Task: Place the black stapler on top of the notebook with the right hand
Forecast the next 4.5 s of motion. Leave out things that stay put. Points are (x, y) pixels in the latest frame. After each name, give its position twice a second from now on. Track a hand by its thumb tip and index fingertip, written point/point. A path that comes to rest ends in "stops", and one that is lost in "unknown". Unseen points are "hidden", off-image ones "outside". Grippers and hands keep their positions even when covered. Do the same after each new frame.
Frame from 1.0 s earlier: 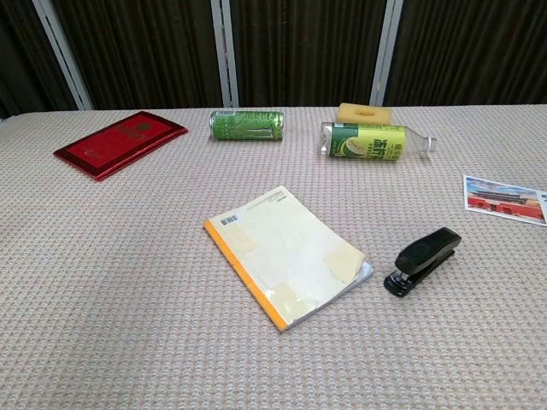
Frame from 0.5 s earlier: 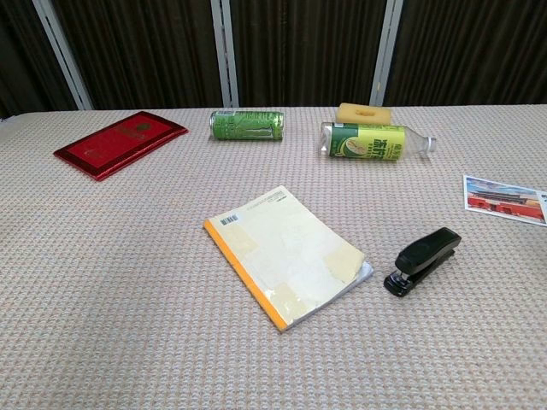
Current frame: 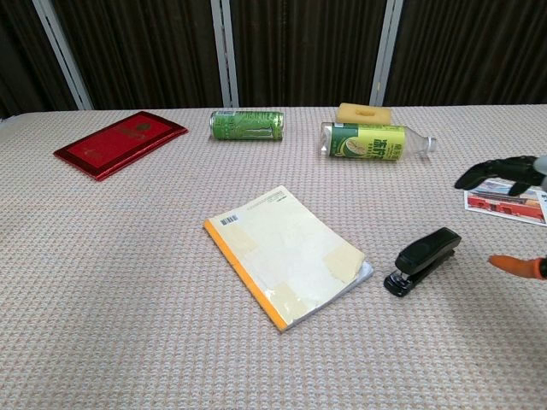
black stapler: (422, 261) (422, 261) (427, 264) (435, 253) (421, 228) (355, 220) (305, 242) (293, 243) stops
right robot hand: (489, 260)/(456, 186) (435, 267)/(406, 207) (420, 272)/(412, 238) (417, 262)/(422, 239) (397, 237)/(405, 212) (332, 230)/(339, 204) (283, 251)/(290, 227) (273, 252)/(279, 227) (287, 243)/(274, 170) (444, 201)/(424, 98)

